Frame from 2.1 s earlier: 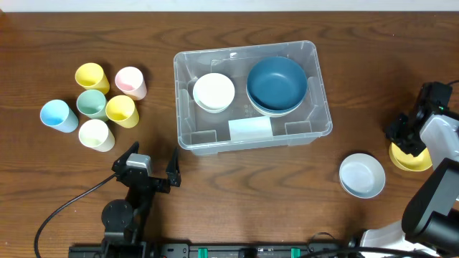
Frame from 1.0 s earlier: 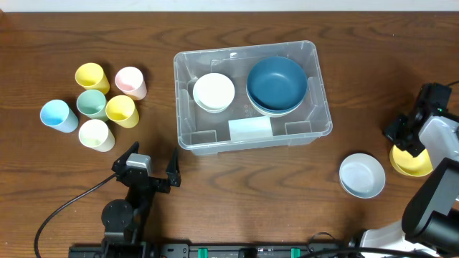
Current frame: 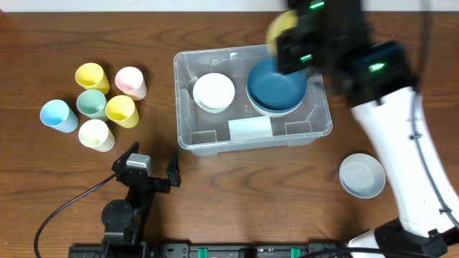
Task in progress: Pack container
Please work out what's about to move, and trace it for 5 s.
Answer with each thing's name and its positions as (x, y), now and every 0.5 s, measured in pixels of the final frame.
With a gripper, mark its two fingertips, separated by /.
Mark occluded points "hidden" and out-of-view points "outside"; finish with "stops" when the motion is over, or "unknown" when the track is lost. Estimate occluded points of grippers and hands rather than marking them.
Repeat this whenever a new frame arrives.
small yellow bowl: (290, 36) hidden (213, 91) stops
small grey-blue bowl: (362, 176) hidden (362, 176) (362, 176) (362, 176) (362, 176) (362, 176) (362, 176) (361, 175) (360, 174) (365, 166)
robot's right gripper: (284, 39)/(284, 39) (206, 82)/(206, 82) (198, 94)/(198, 94) (191, 102)/(206, 92) (233, 93)/(259, 82) (335, 98)/(369, 102) (379, 139)/(412, 158) (364, 156)/(384, 175) (372, 170)/(389, 191) (367, 179)/(380, 194) (366, 186)/(374, 196)

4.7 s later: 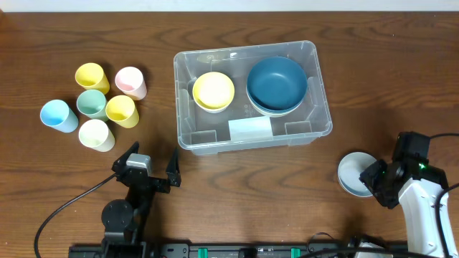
small grey-blue bowl: (360, 174) (369, 161) (377, 148) (373, 75) (262, 65) (222, 76) (211, 86) (214, 90) stops
robot's right gripper: (368, 180)/(378, 192) (367, 191)/(369, 194) (380, 179)/(380, 179) (408, 88)/(408, 88) (278, 62)/(278, 62) (234, 86)/(234, 86) (229, 84)/(233, 84) (230, 99)/(249, 98) (325, 56)/(354, 63) (406, 75)/(439, 105) (396, 85)/(427, 112)

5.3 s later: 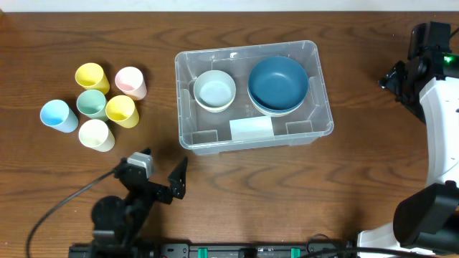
small grey-blue bowl: (214, 90) (214, 90) (214, 90) (214, 90) (214, 90) (214, 90) (214, 90) (214, 90) (214, 91) (214, 99) (215, 102)
yellow cup: (123, 112) (123, 112) (123, 112) (123, 112) (124, 113) (128, 114) (139, 107) (207, 89) hidden (255, 130) (256, 131)
clear plastic container: (253, 97) (253, 97) (253, 97) (253, 97) (253, 97) (253, 97) (253, 97) (253, 97) (253, 99) (254, 104) (255, 107)
robot's left gripper: (150, 147)/(185, 157) (126, 113)/(170, 123) (126, 97)/(167, 100) (121, 108)/(157, 103) (130, 114)/(162, 110) (141, 114)/(141, 114) (145, 99)/(145, 99) (233, 106)/(233, 106) (254, 126)/(255, 126) (253, 127)/(269, 140) (247, 116)/(269, 136)

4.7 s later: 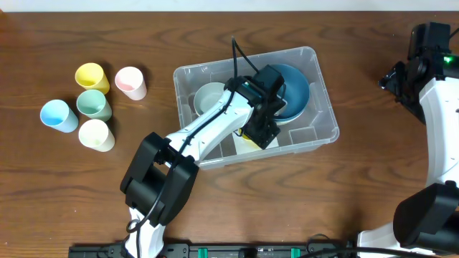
pink cup: (131, 82) (131, 82) (131, 82) (131, 82) (131, 82) (132, 84) (132, 86) hidden hidden hidden (259, 130)
robot's left gripper: (249, 127)/(268, 143) (245, 103)/(270, 125) (139, 61)/(176, 63) (138, 76)/(169, 79) (128, 81)/(156, 81) (142, 88)/(149, 89) (141, 84)/(141, 84) (190, 73)/(191, 74) (262, 123)/(262, 123) (262, 130)/(264, 132) (258, 129)/(266, 137)

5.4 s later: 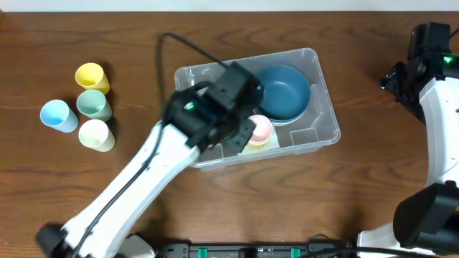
robot's left gripper: (237, 125)/(247, 132) (198, 155)/(211, 156) (207, 170)/(219, 171) (217, 168)/(229, 168) (217, 162)/(230, 161) (210, 160)/(224, 159) (142, 122)/(175, 115) (85, 120)/(117, 106) (94, 131)/(121, 119) (98, 130)/(111, 124) (106, 130)/(106, 130)

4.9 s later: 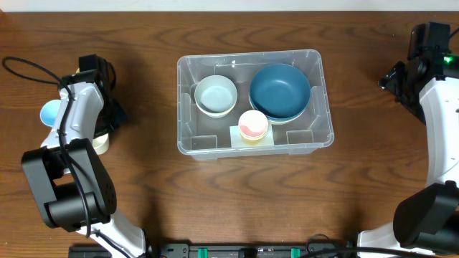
cream cup: (94, 138) (106, 138) hidden hidden hidden hidden hidden (252, 124) stops
robot's left gripper: (106, 130)/(106, 130) (111, 130)/(111, 130) (143, 114)/(143, 114) (159, 109)/(160, 109) (239, 125)/(240, 126) (252, 123)/(253, 123) (252, 121)/(260, 128) (239, 108)/(261, 126) (93, 43)/(127, 40) (90, 58)/(117, 54) (94, 71)/(119, 68)

